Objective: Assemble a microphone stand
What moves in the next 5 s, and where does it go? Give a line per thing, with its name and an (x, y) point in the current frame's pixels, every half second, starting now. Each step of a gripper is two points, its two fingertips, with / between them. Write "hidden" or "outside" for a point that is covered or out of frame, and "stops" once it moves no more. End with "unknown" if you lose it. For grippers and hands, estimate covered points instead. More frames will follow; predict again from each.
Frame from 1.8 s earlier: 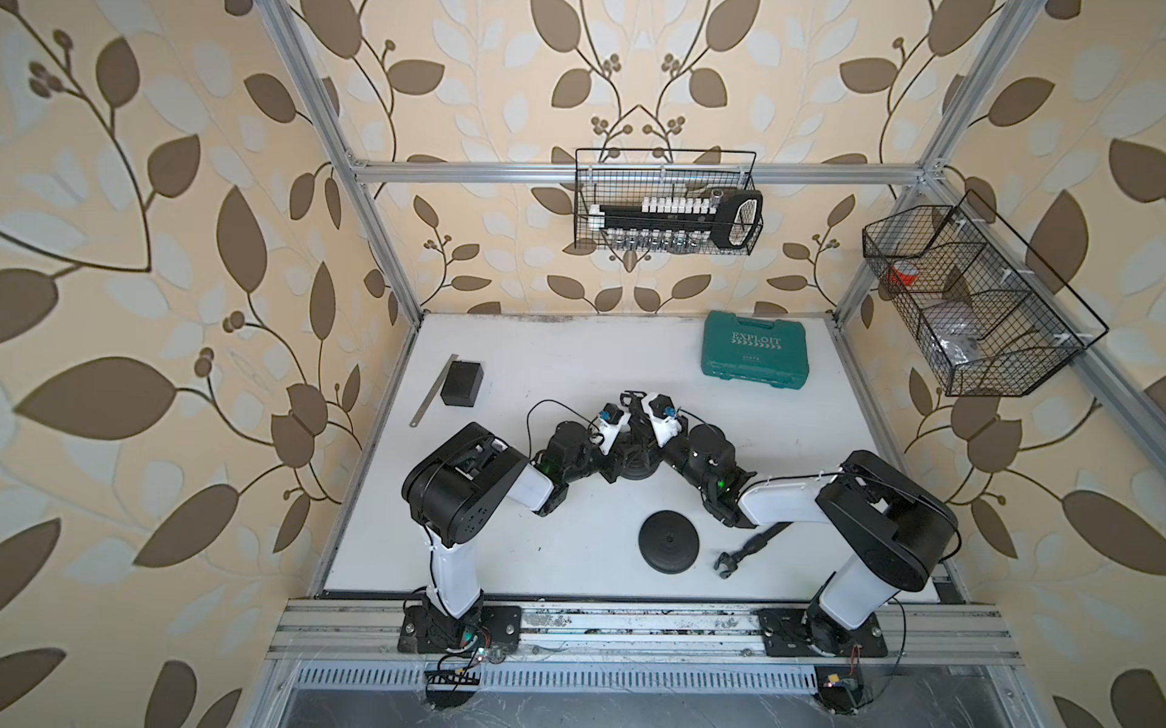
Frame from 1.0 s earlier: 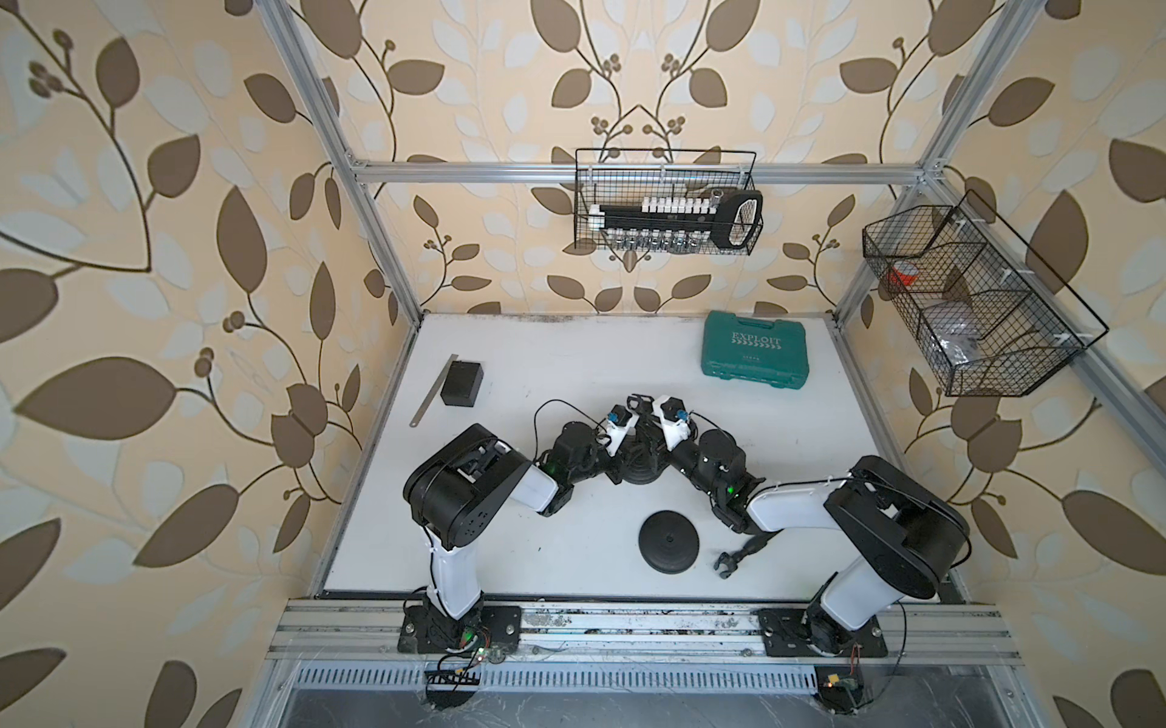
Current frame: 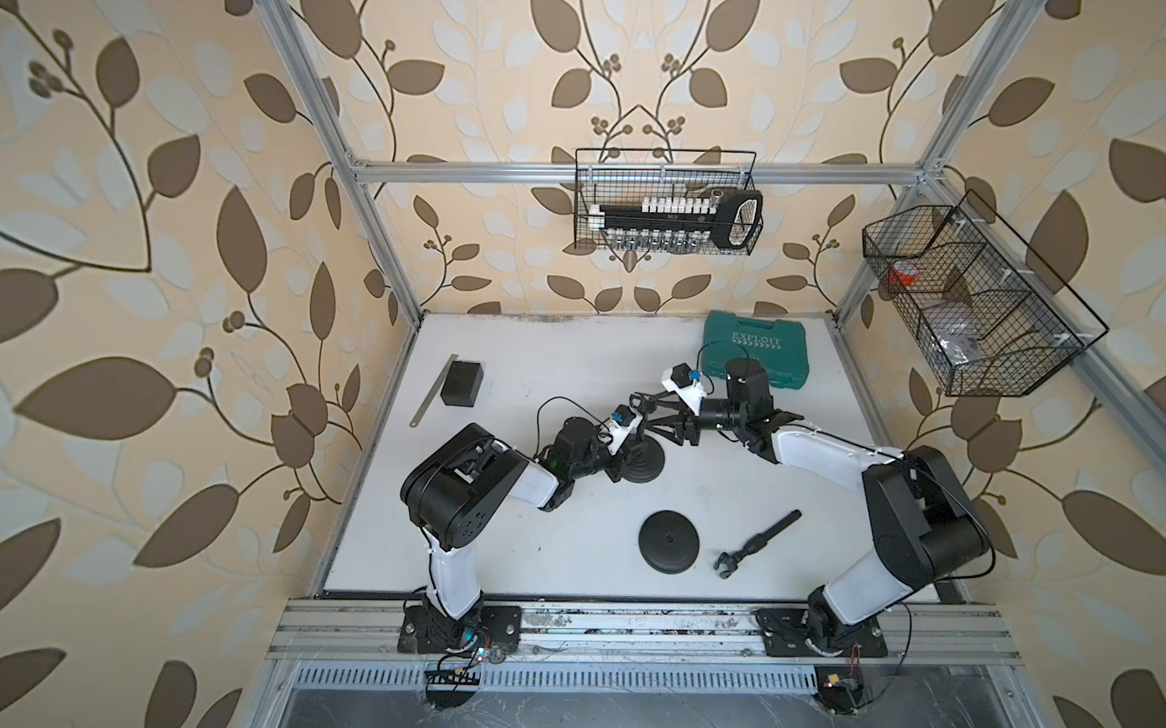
robot's right gripper: (644, 424)/(650, 401) (639, 427)/(641, 412) (638, 423)/(639, 414) (641, 422)/(646, 413) (632, 425)/(640, 417) (629, 427)/(636, 420) (633, 426)/(640, 418) (634, 428)/(640, 420) (635, 427)/(642, 419) (636, 443)/(646, 428) (654, 454)/(665, 434)

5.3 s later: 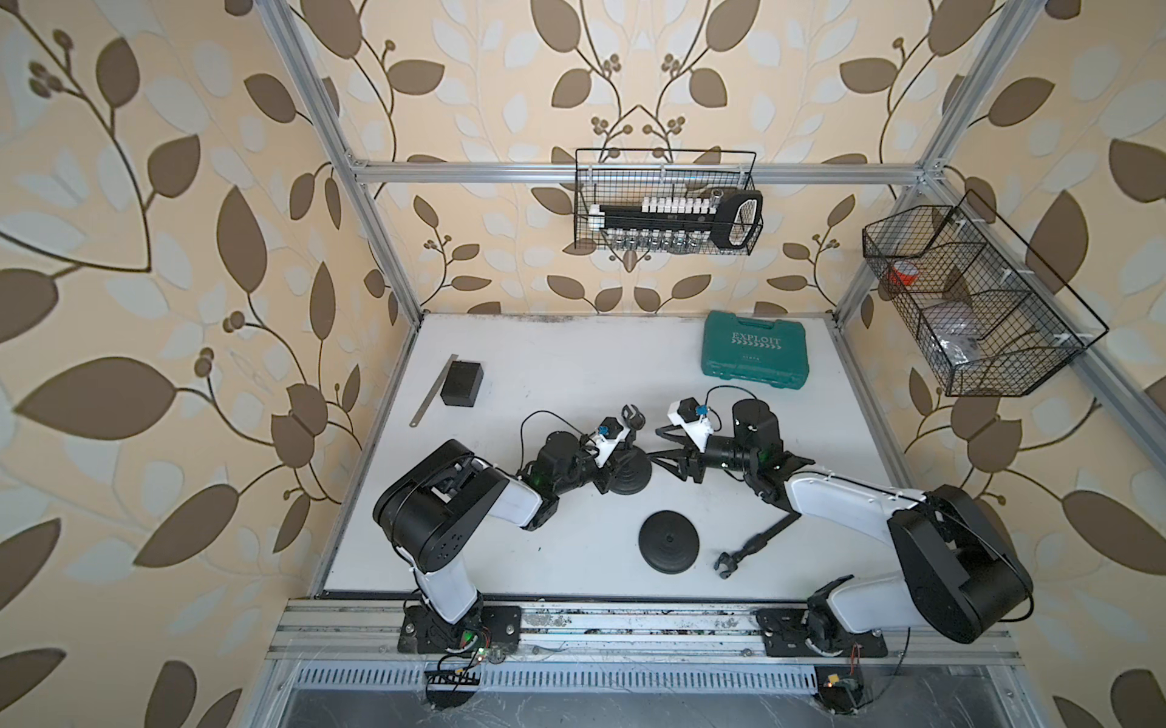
robot's right gripper: (648, 455)/(656, 433) (634, 444)/(639, 421) (629, 439)/(630, 426) (627, 434)/(628, 426) (622, 435)/(628, 428) (622, 435)/(629, 429) (624, 443)/(637, 430) (647, 440)/(655, 418) (636, 441)/(639, 419) (629, 433)/(630, 422) (626, 433)/(628, 423)

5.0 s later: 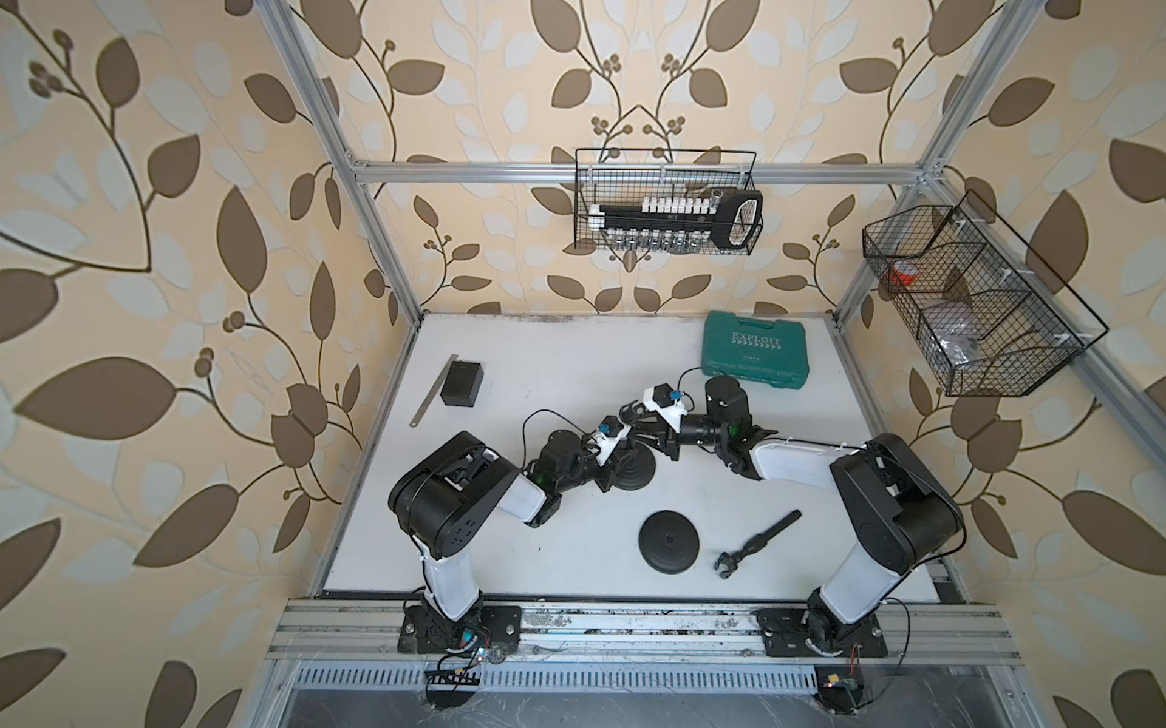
black round stand base: (630, 466) (628, 464) (627, 464) (628, 465) (630, 466) (632, 464) (630, 464) (632, 461) (634, 459) (625, 447) (621, 439)
black pole with microphone clip: (632, 430) (631, 430) (630, 430) (631, 430) (634, 430) (635, 429) (634, 428) (635, 423) (636, 419) (632, 396) (630, 384)
robot's left gripper: (631, 447)/(636, 453) (629, 447)/(635, 454) (629, 448)/(634, 453) (628, 447)/(634, 453) (631, 447)/(635, 452) (630, 440)/(642, 453) (611, 448)/(625, 462) (587, 445)/(607, 455) (558, 443)/(586, 443) (549, 432)/(580, 419) (560, 439)/(589, 418)
robot's right gripper: (626, 433)/(628, 423) (623, 431)/(628, 423) (622, 429)/(630, 423) (622, 429)/(630, 423) (625, 445)/(638, 433) (644, 455)/(662, 436) (628, 449)/(644, 430) (626, 433)/(633, 426) (629, 432)/(633, 428) (625, 408)/(628, 403) (622, 400)/(625, 396)

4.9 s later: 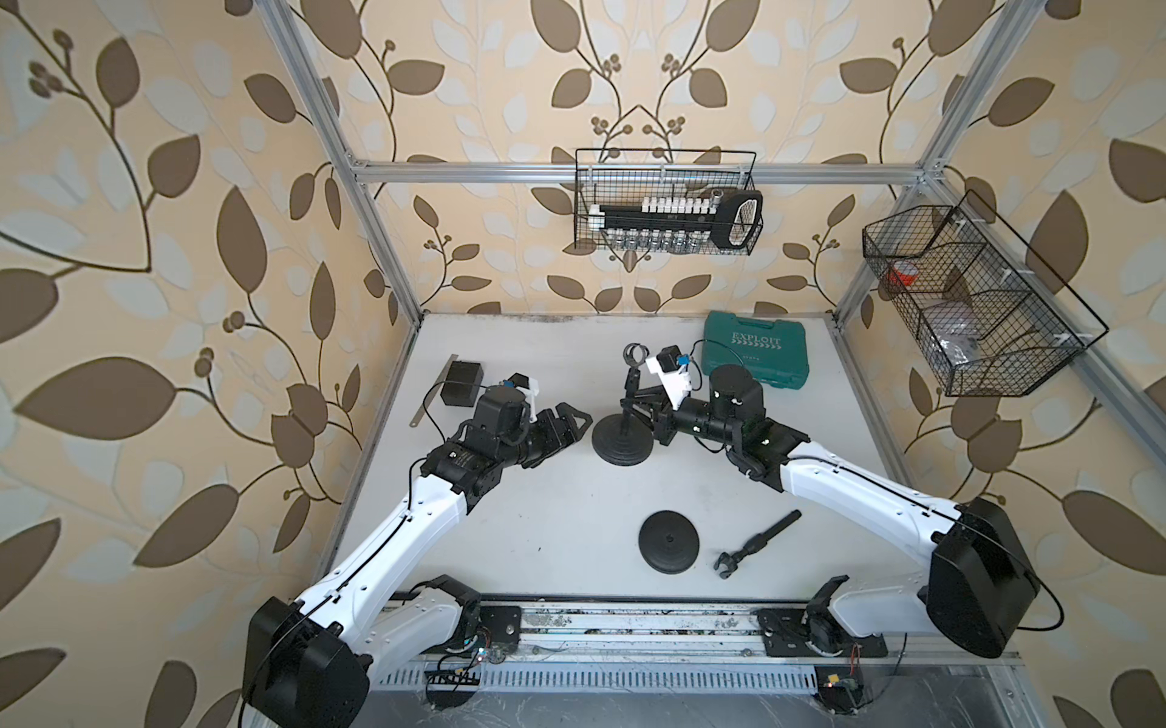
black round stand base: (621, 439) (621, 440) (616, 440) (611, 435) (605, 433) (598, 433) (595, 431) (593, 431) (586, 439) (591, 439) (599, 428)
black pole with microphone clip: (630, 384) (629, 384) (626, 383) (622, 378) (616, 377) (607, 377) (605, 376) (604, 376) (599, 380) (606, 379) (612, 372)
robot's left gripper: (560, 438)/(589, 420) (562, 435)/(589, 412) (568, 436)/(593, 408) (585, 439)/(598, 413) (591, 433)/(598, 413) (589, 428)/(593, 417) (585, 419)/(588, 411) (584, 417)/(586, 409) (576, 428)/(579, 420) (586, 428)/(589, 420) (594, 415)/(597, 408)
robot's right gripper: (622, 401)/(626, 396) (620, 401)/(624, 397) (618, 402)/(621, 397) (614, 395)/(618, 390) (607, 392)/(611, 387) (595, 394)/(599, 389) (591, 388)/(596, 383) (593, 388)/(600, 384) (617, 380)/(632, 361) (617, 411)/(622, 394) (600, 414)/(601, 400)

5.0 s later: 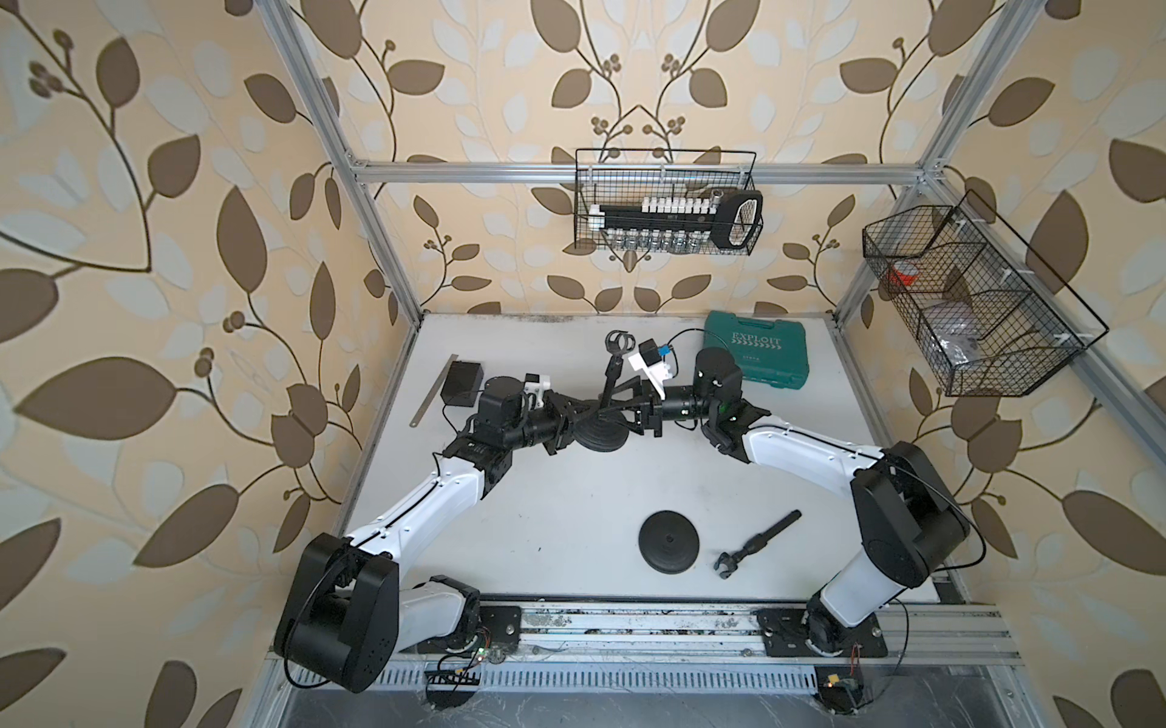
black round stand base: (599, 428) (603, 415) (599, 404) (602, 399) (604, 395) stops
black pole with microphone clip: (612, 371) (614, 351) (618, 353) (618, 347) (618, 341) (619, 339) stops
robot's left gripper: (595, 414)/(597, 406) (600, 402)/(602, 395) (600, 392)/(602, 385) (596, 379)/(598, 372) (598, 379)/(600, 372) (604, 383)/(605, 375) stops
robot's right gripper: (599, 413)/(600, 399) (599, 392)/(600, 386) (599, 383)/(606, 379) (592, 395)/(613, 378) (629, 385)/(637, 365) (617, 383)/(619, 362) (605, 381)/(607, 365) (602, 370)/(603, 365) (604, 371)/(610, 367) (617, 380)/(636, 358) (625, 383)/(629, 364)

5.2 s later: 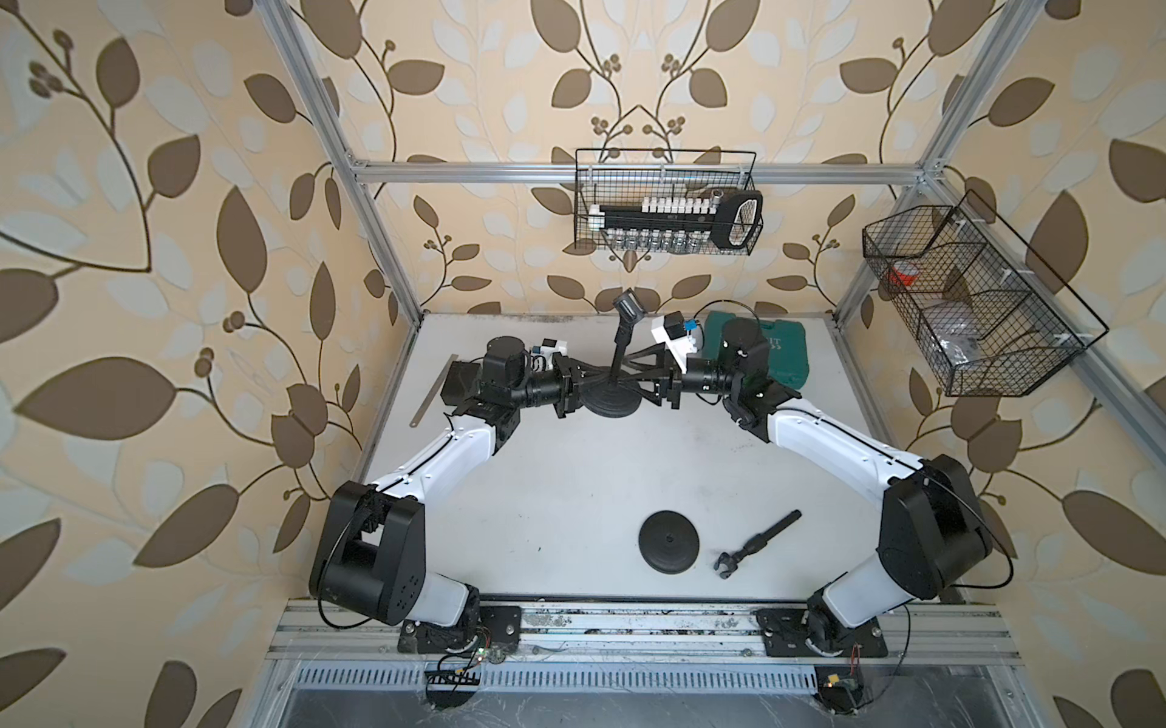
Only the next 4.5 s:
robot's right gripper: (618, 380)/(622, 361) (606, 374)/(607, 369) (602, 375)/(608, 370) (591, 395)/(615, 372) (626, 388)/(634, 366) (612, 381)/(612, 364) (606, 379)/(606, 373) (608, 380)/(612, 374) (602, 392)/(621, 376) (628, 396)/(637, 372)

